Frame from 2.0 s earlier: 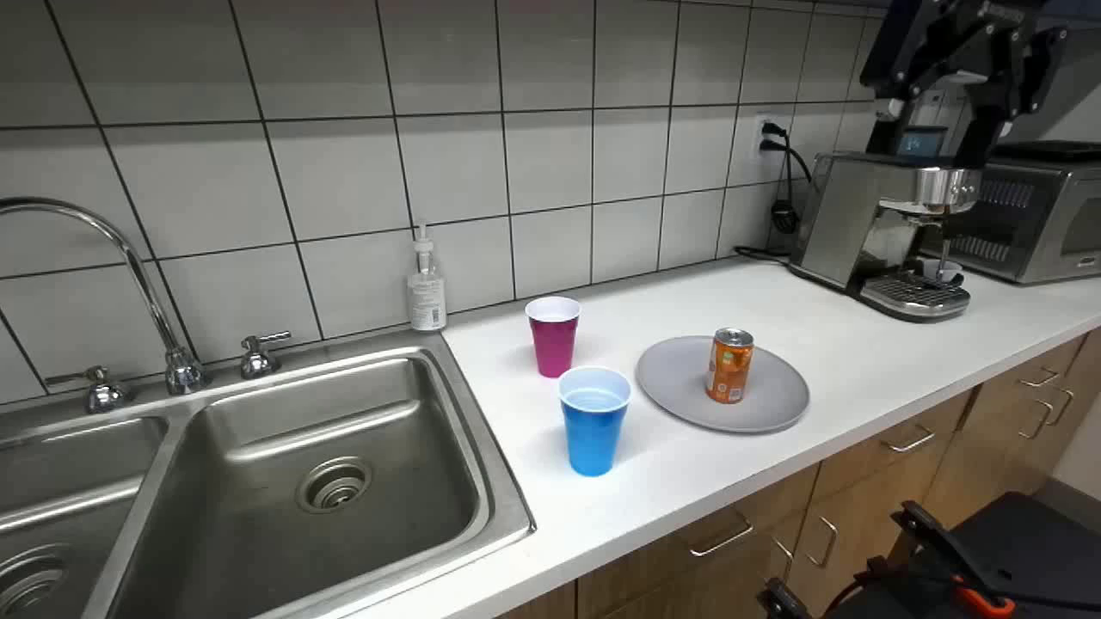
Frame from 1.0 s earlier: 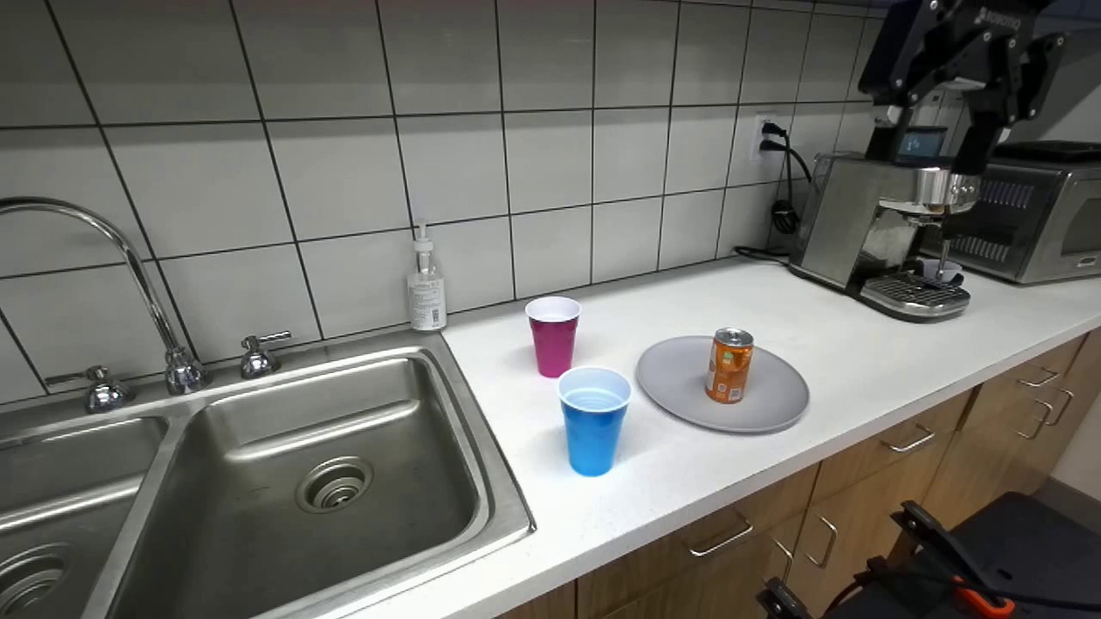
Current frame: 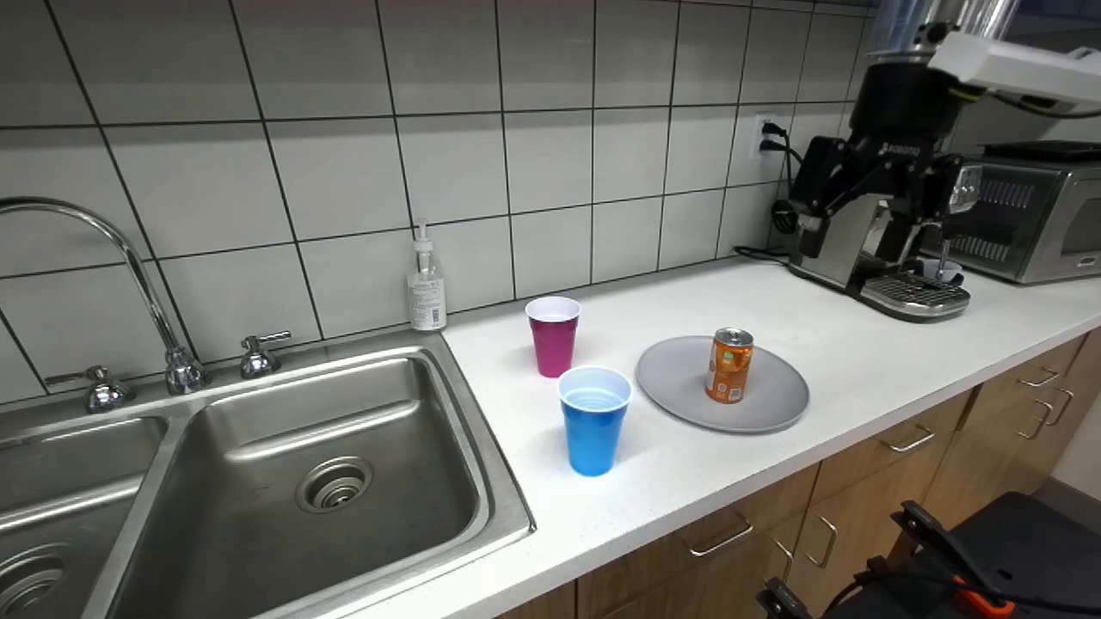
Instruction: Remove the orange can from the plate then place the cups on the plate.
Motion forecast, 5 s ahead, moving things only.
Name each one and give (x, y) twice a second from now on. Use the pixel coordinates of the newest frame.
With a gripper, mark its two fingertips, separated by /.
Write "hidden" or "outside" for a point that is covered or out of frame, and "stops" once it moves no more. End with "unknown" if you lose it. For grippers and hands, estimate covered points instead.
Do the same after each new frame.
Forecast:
gripper: (881, 258)/(812, 256) (854, 290)/(788, 291) (836, 313)/(771, 314) (820, 315)/(756, 316) (811, 315)/(749, 316) (811, 315)/(749, 316) (800, 320)/(739, 321) (789, 326)/(730, 328) (777, 333)/(719, 336) (767, 345)/(710, 348) (754, 356)/(716, 358)

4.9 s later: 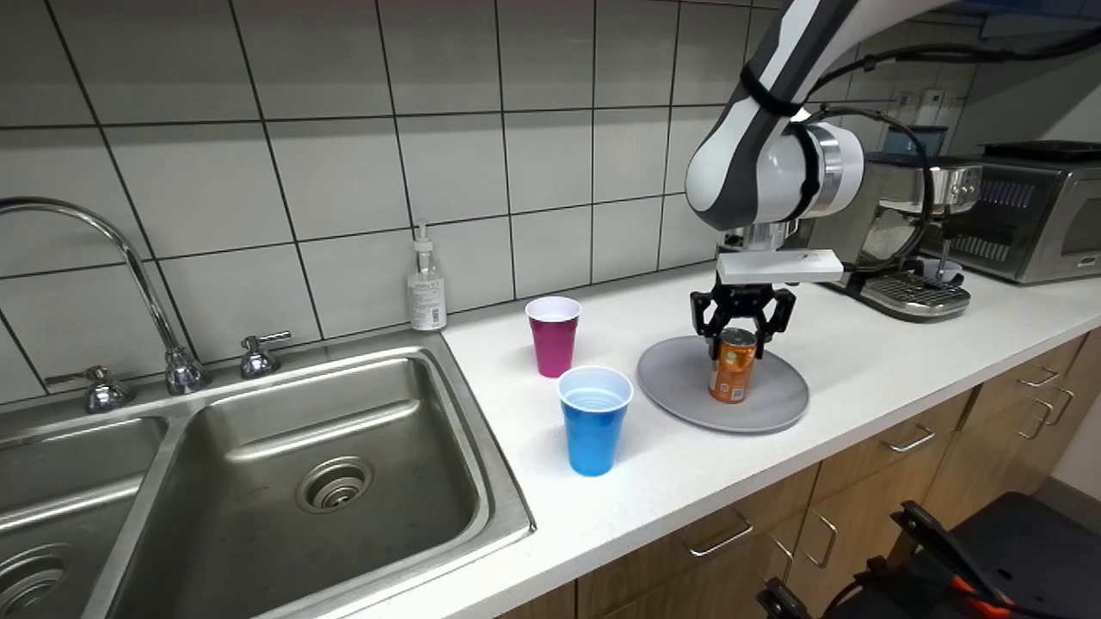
orange can: (731, 366) (731, 363) (736, 353) (755, 331) (775, 315) (794, 318) (811, 326) (822, 333) stops
gripper: (756, 355)/(715, 358) (753, 355)/(716, 358) (757, 345)/(720, 346) (776, 323)/(738, 323) (798, 308)/(760, 307) (821, 302)/(783, 299) (842, 314)/(802, 310) (848, 328)/(809, 323) (847, 332)/(807, 326) (855, 323)/(797, 315) (847, 304)/(788, 299)

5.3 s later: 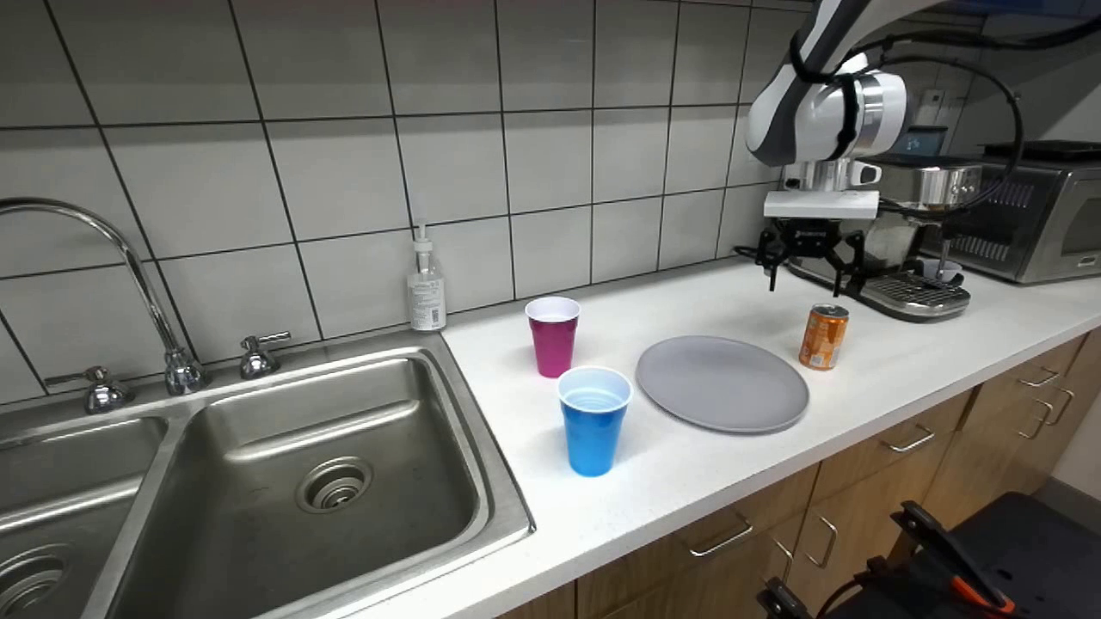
gripper: (835, 295)/(776, 291) (790, 295)/(734, 292) (749, 293)/(695, 292) (748, 295)/(694, 294) (748, 295)/(694, 294) (747, 296)/(693, 294) (723, 298)/(669, 295) (687, 302)/(634, 297) (662, 300)/(609, 295) (638, 299)/(585, 295) (619, 309)/(567, 305)

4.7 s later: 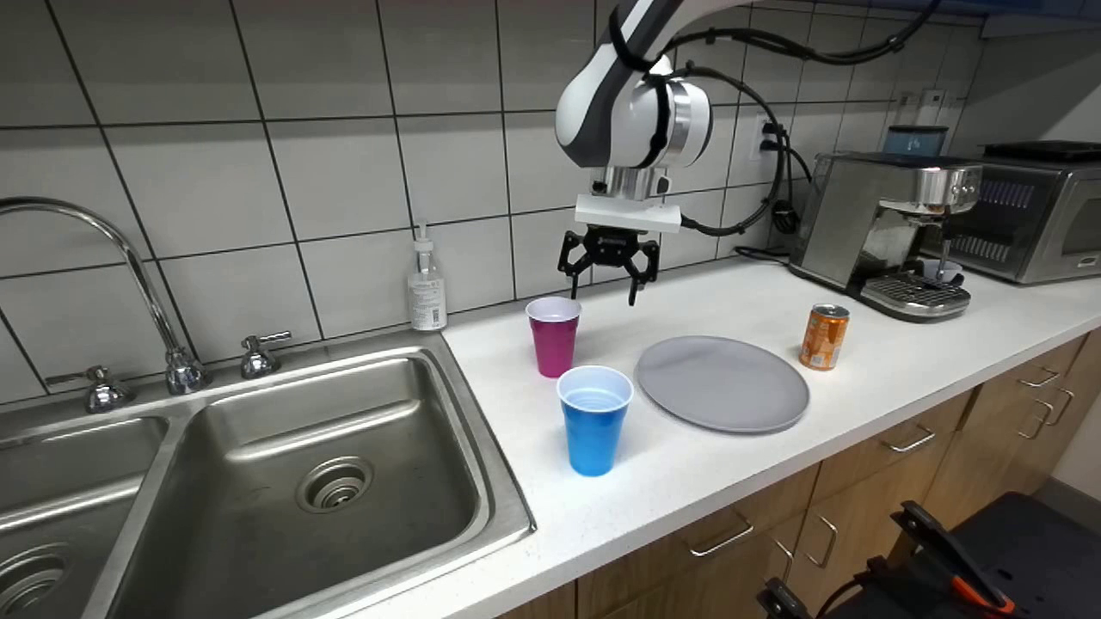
magenta plastic cup: (552, 335) (552, 335) (552, 335) (552, 335) (550, 335) (568, 318) (599, 311) (630, 306) (654, 312) (669, 321) (671, 329)
gripper: (629, 302)/(576, 298) (611, 316)/(559, 313) (599, 327)/(551, 325) (584, 331)/(566, 330) (576, 331)/(574, 330) (591, 315)/(589, 315) (622, 300)/(621, 300) (656, 302)/(654, 302) (683, 305)/(682, 305) (696, 314)/(694, 313) (695, 323)/(693, 323)

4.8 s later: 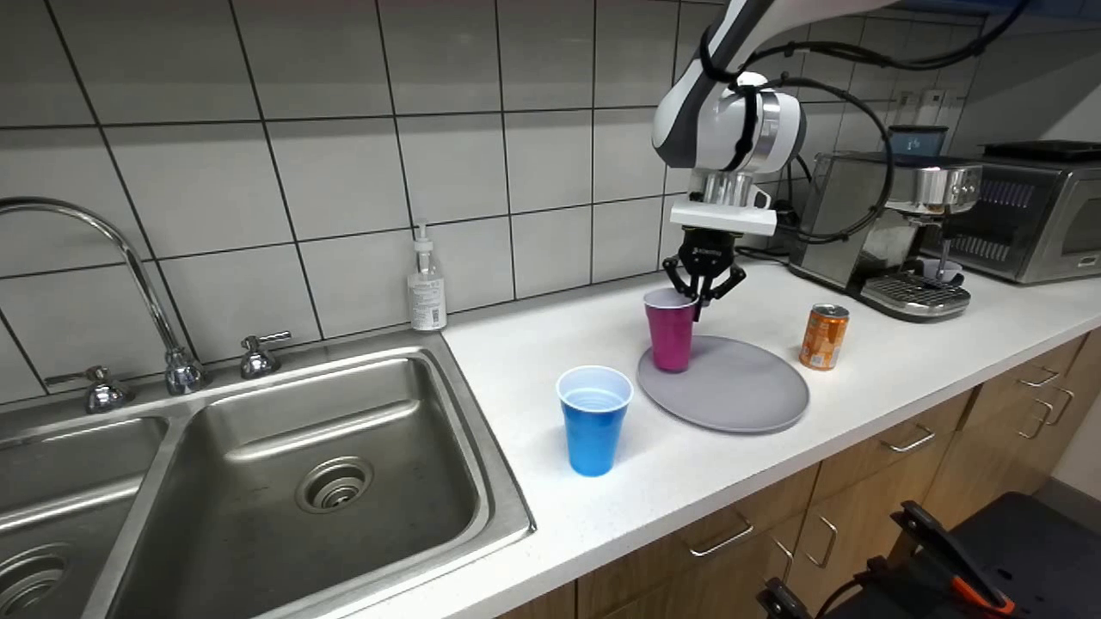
gripper: (695, 321)/(694, 320) (697, 324)/(689, 323) (712, 320)/(674, 315) (725, 296)/(670, 290) (732, 291)/(677, 287) (729, 295)/(673, 293) (730, 297)/(674, 296) (730, 297)/(673, 296) (729, 298)/(673, 297) (705, 301)/(650, 303) (667, 314)/(615, 321)

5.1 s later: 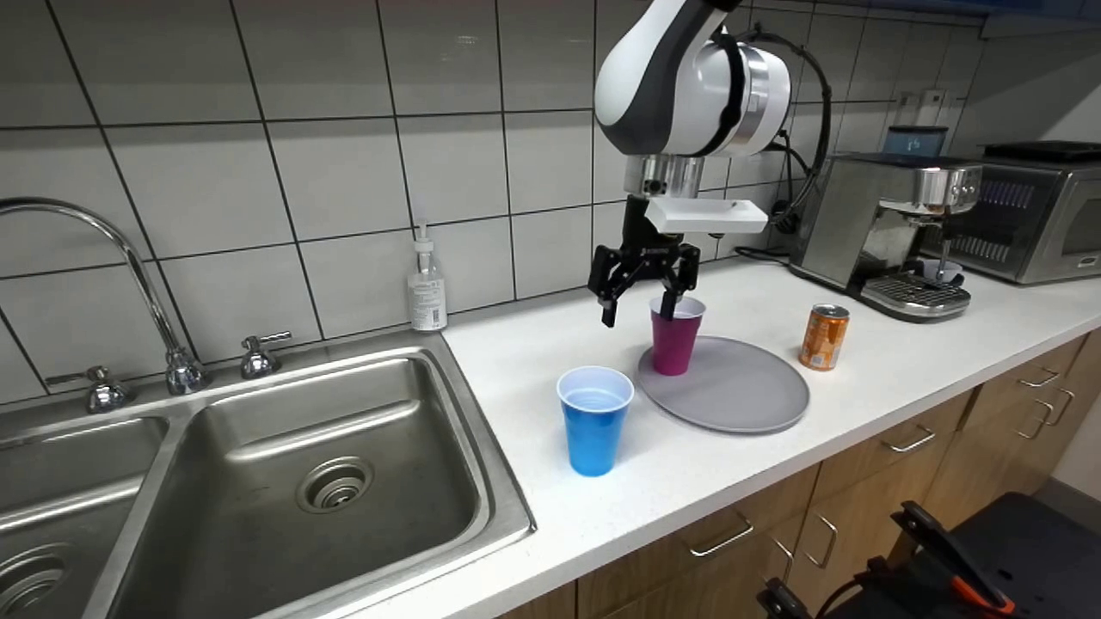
blue plastic cup: (594, 418) (594, 418) (594, 418) (594, 418) (594, 418) (594, 418) (594, 418) (595, 406) (597, 392) (599, 377) (638, 361)
gripper: (663, 317)/(611, 325) (643, 341)/(594, 352) (647, 355)/(602, 368) (650, 367)/(605, 382) (648, 368)/(607, 390) (644, 370)/(603, 395) (637, 385)/(608, 403) (627, 403)/(622, 406) (621, 398)/(619, 399) (620, 366)/(618, 366) (657, 344)/(654, 344)

